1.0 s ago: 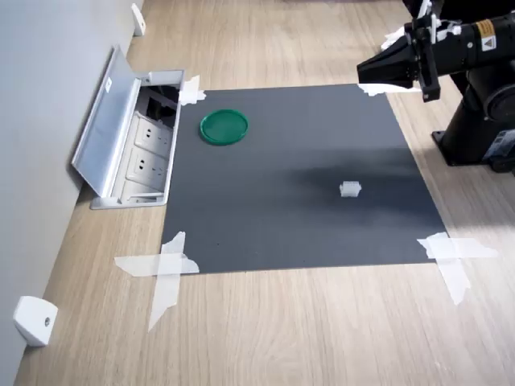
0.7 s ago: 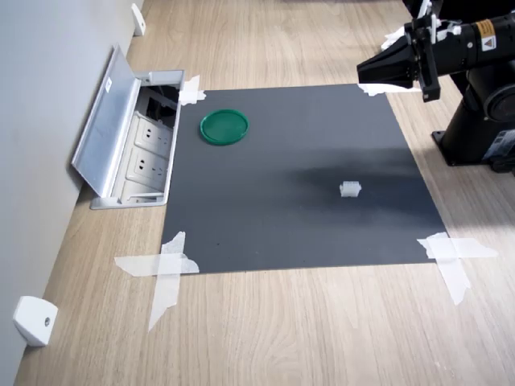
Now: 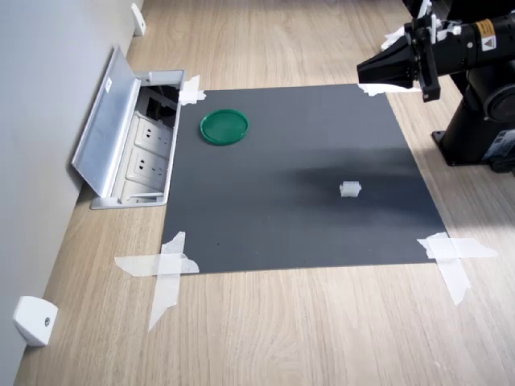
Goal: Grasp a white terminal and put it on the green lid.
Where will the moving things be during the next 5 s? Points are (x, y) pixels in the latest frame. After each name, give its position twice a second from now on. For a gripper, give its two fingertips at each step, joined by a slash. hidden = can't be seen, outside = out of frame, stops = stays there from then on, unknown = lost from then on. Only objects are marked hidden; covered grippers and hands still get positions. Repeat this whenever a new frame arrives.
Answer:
black robot gripper: (358, 71)/(360, 78) (358, 71)/(360, 78) (355, 74)/(358, 82) (358, 74)/(363, 80) (369, 74)/(377, 82) (374, 93)/(390, 109) (366, 116)/(396, 143) (349, 157)/(378, 186) (340, 175)/(367, 205) (340, 184)/(361, 208) (343, 191)/(354, 203)

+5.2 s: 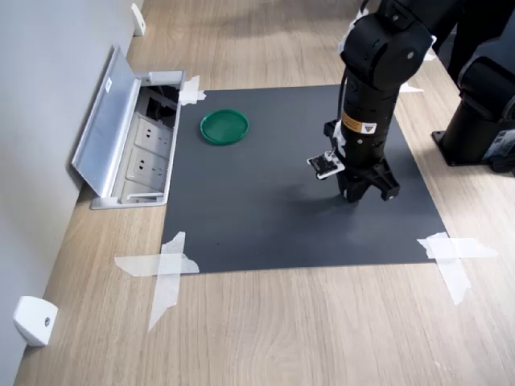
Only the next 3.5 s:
white terminal block: (350, 190) (304, 145) (245, 111) (224, 118) (228, 123) stops
black robot gripper: (344, 194)/(352, 201) (299, 148)/(306, 156) (240, 113)/(246, 119) (219, 117)/(226, 127) (221, 117)/(233, 133) (217, 93)/(229, 110) (221, 35)/(229, 43) outside

